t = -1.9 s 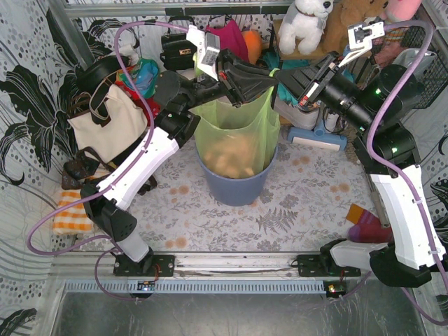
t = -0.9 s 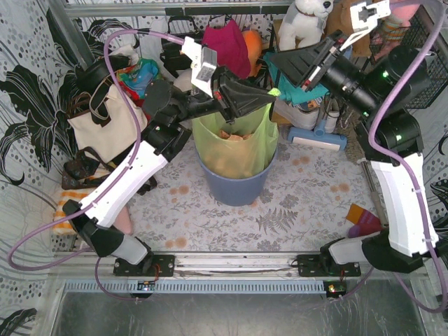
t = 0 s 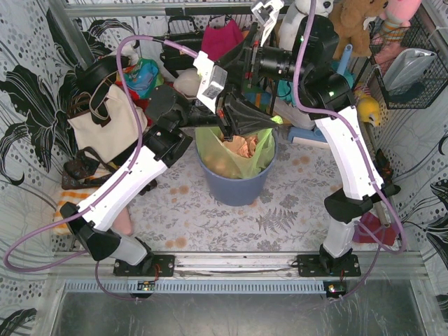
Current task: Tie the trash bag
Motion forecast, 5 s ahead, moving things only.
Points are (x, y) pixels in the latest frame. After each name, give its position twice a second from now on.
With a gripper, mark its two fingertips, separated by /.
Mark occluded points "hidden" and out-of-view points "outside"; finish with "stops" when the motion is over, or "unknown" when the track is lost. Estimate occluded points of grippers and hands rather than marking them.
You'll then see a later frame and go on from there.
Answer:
green trash bag: (234, 144) (235, 144) (236, 141) (239, 142) (238, 145) (241, 150) (239, 151) stops
robot's left gripper: (277, 121)/(277, 121) (277, 124)/(277, 124) (277, 122)/(277, 122) (277, 90)/(277, 90) (269, 94)/(269, 94) (263, 95)/(263, 95) (258, 94)/(258, 94) (256, 93)/(256, 93) (256, 94)/(256, 94) (255, 96)/(255, 96) (253, 98)/(253, 98)
robot's right gripper: (210, 76)/(218, 61) (207, 74)/(211, 64) (208, 64)/(208, 64) (202, 52)/(202, 52) (226, 61)/(226, 61) (262, 77)/(262, 77) (268, 109)/(268, 109) (254, 123)/(254, 123) (228, 139)/(228, 139) (218, 141)/(218, 141) (235, 140)/(235, 140)

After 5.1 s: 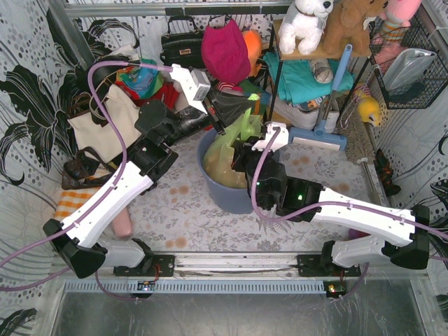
green trash bag: (235, 151) (235, 150) (235, 149) (237, 147) (237, 148) (237, 148) (236, 148) (235, 152) (233, 158) (235, 164) (232, 168)
robot's left gripper: (253, 99)/(253, 99) (253, 102)/(253, 102) (252, 107)/(252, 107) (238, 100)/(249, 117) (204, 91)/(218, 100) (233, 111)/(237, 119) (243, 121)/(243, 122) (236, 134)/(236, 134) (236, 153)/(236, 153) (234, 157)/(234, 157) (230, 155)/(232, 157)
robot's right gripper: (237, 141)/(237, 141) (244, 129)/(244, 129) (242, 122)/(242, 122) (254, 118)/(254, 118) (253, 121)/(253, 121) (253, 123)/(253, 123) (253, 122)/(253, 122) (249, 116)/(249, 116) (231, 115)/(231, 115) (222, 124)/(222, 124) (217, 132)/(217, 132)

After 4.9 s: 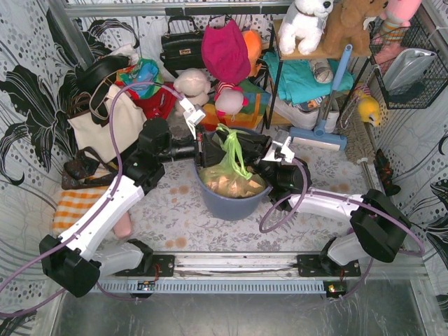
robot's left gripper: (233, 156)/(233, 157) (207, 140)/(214, 144) (202, 132)/(213, 138) (215, 140)/(218, 144) (225, 166)/(225, 167) (221, 167)/(225, 174) (192, 137)/(205, 151) (193, 115)/(207, 119) (202, 118)/(213, 118) (206, 122)/(215, 124) (208, 124)/(218, 126)

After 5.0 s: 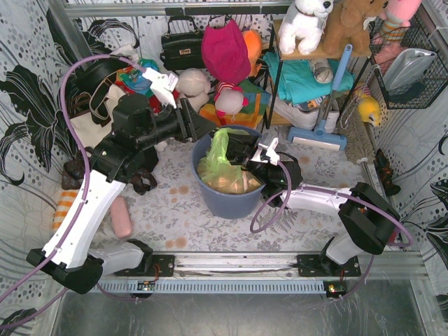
robot's left gripper: (207, 123)/(218, 126) (212, 126)/(217, 127) (211, 126)/(215, 128) (213, 127)/(213, 127) (210, 127)/(210, 127) (206, 127)/(215, 130) (214, 127)/(214, 127) (213, 125)/(213, 125) (207, 123)/(219, 127) (211, 126)/(218, 128) (216, 125)/(216, 125)

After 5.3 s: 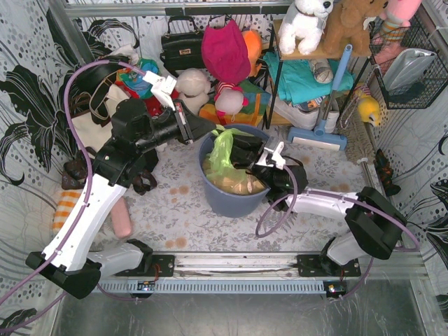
green trash bag: (232, 164) (239, 169) (241, 171) stops
blue trash bin: (237, 170) (243, 173) (244, 178) stops
robot's left gripper: (216, 125)/(216, 125) (215, 124)/(215, 124) (213, 124)/(213, 124) (215, 125)/(215, 125) (220, 124)/(220, 124) (221, 110)/(221, 110) (216, 108)/(216, 108) (221, 105)/(221, 105) (222, 106)/(222, 106) (214, 107)/(226, 112) (221, 126)/(230, 132)
robot's right gripper: (213, 135)/(216, 131) (223, 145)/(228, 138) (225, 143)/(230, 135) (229, 157)/(236, 140) (220, 144)/(223, 135) (231, 157)/(231, 157) (231, 193)/(231, 186) (229, 153)/(238, 133) (220, 141)/(229, 135) (225, 135)/(225, 135) (223, 136)/(223, 136)

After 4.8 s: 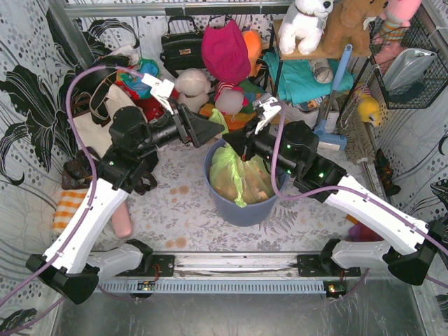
green trash bag: (242, 171) (242, 171) (242, 171) (242, 171) (242, 171) (241, 171) (241, 171) (240, 170) (237, 166) (231, 162) (230, 163)
blue trash bin: (244, 178) (244, 178) (244, 178) (244, 178) (244, 178) (244, 178) (244, 178) (244, 178) (240, 177) (233, 176) (233, 176)
robot's left gripper: (214, 120)/(225, 127) (227, 119)/(231, 124) (228, 118)/(228, 118) (229, 119)/(229, 119) (230, 121)/(230, 121) (230, 122)/(230, 122) (230, 122)/(230, 122) (229, 121)/(229, 121) (226, 90)/(226, 90) (231, 98)/(231, 98) (226, 101)/(226, 101)
robot's right gripper: (224, 134)/(224, 134) (223, 137)/(223, 137) (222, 144)/(231, 135) (235, 164)/(248, 160) (238, 186)/(246, 184) (237, 194)/(240, 194) (227, 199)/(229, 198) (233, 197)/(233, 197) (234, 174)/(234, 174) (239, 195)/(239, 195) (232, 191)/(232, 191)

